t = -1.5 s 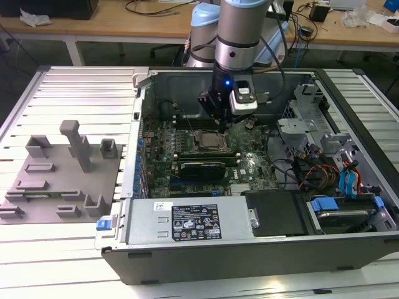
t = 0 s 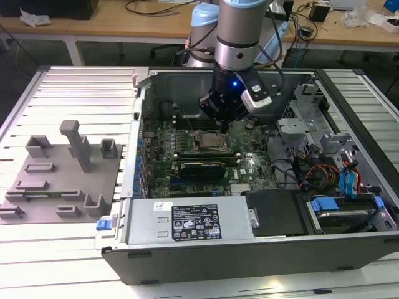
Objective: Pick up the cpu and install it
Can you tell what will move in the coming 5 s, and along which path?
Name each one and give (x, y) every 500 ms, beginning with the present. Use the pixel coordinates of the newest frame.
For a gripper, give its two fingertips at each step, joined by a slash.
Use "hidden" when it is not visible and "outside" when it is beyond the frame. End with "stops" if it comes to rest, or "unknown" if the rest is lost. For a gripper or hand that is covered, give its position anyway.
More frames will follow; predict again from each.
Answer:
metal CPU socket lever: (221, 136) (221, 136) (219, 138) (217, 140) (214, 142) (213, 144) (212, 145) stops
gripper: (223, 132)/(223, 132) (223, 132)/(223, 132) (217, 133)/(217, 133) (211, 135)/(211, 135) (206, 137)/(206, 137) (202, 138)/(202, 138) (198, 139)/(198, 139) stops

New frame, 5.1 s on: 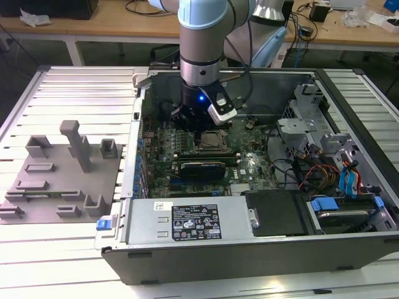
gripper: (198, 142)/(198, 142) (198, 141)/(198, 141) (198, 140)/(198, 140) (198, 136)/(198, 136) (199, 132)/(198, 132) (203, 132)/(202, 132) (210, 132)/(210, 132) stops

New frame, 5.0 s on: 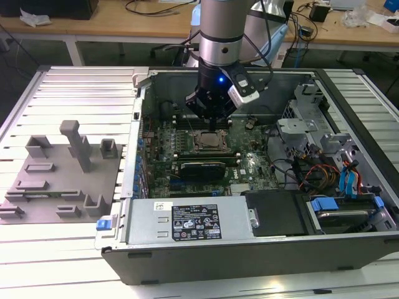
gripper: (212, 130)/(212, 130) (212, 130)/(212, 130) (212, 126)/(212, 126) (213, 124)/(213, 124) (212, 124)/(212, 124) (210, 124)/(210, 124) (208, 124)/(207, 124) (204, 124)/(204, 124) (201, 124)/(201, 124) (198, 124)/(198, 124) (192, 124)/(191, 124)

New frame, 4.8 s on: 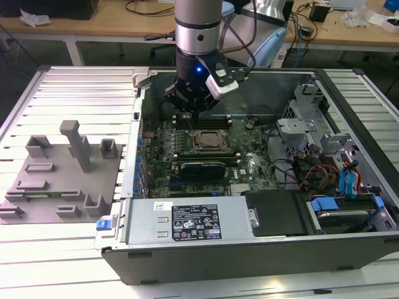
metal CPU socket lever: (189, 123) (189, 123) (189, 123) (189, 123) (189, 123) (189, 123) (189, 123) (191, 123) (195, 124) (199, 124) (203, 125)
gripper: (195, 124)/(194, 124) (186, 124)/(186, 124) (179, 123)/(179, 123) (178, 118)/(177, 118) (178, 118)/(177, 118) (178, 118)/(177, 118) (177, 114)/(177, 114) (178, 113)/(178, 113) (183, 113)/(182, 113) (188, 113)/(188, 113) (195, 114)/(194, 114)

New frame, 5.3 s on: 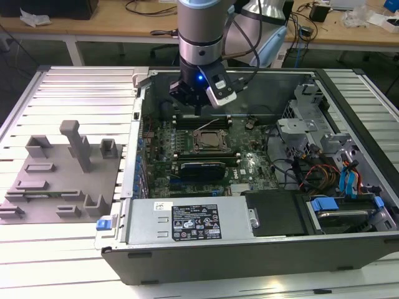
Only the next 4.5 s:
gripper: (198, 114)/(197, 114) (200, 114)/(200, 114) (201, 115)/(201, 115) (201, 117)/(201, 117) (202, 117)/(201, 117) (203, 122)/(202, 122) (204, 125)/(204, 125) (207, 123)/(207, 123) (208, 124)/(208, 124) (210, 126)/(210, 126)

